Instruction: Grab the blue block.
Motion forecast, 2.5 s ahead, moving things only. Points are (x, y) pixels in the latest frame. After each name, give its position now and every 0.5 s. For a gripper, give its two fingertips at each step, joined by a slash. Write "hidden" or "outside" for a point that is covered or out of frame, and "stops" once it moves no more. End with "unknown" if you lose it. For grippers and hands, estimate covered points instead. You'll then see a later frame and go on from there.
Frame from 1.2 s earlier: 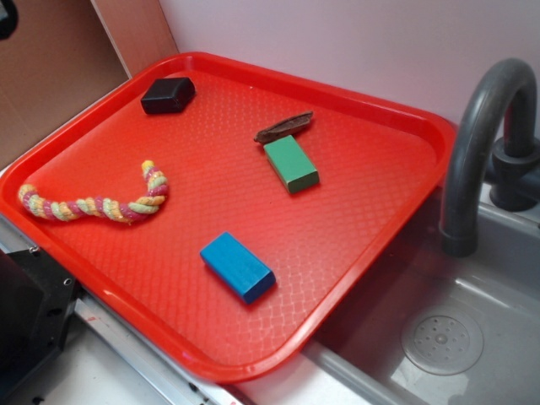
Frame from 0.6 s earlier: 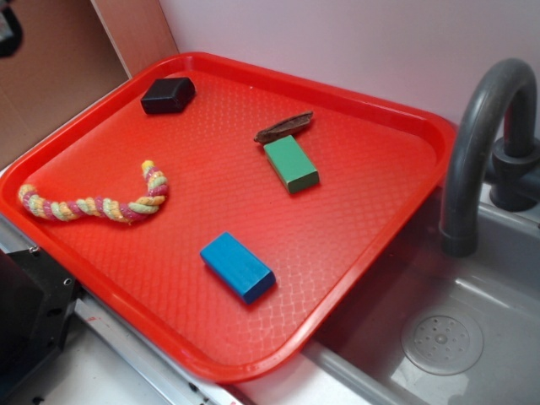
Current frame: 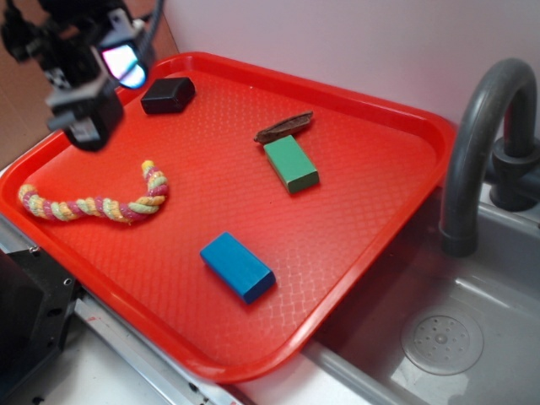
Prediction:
blue block: (238, 267) (238, 267) (238, 267) (238, 267) (248, 265) (258, 262)
robot's right gripper: (142, 86)/(113, 131) (204, 132)/(141, 183) (239, 177)/(181, 227) (257, 227)/(200, 275) (268, 260)/(217, 301) (259, 279)/(215, 312)

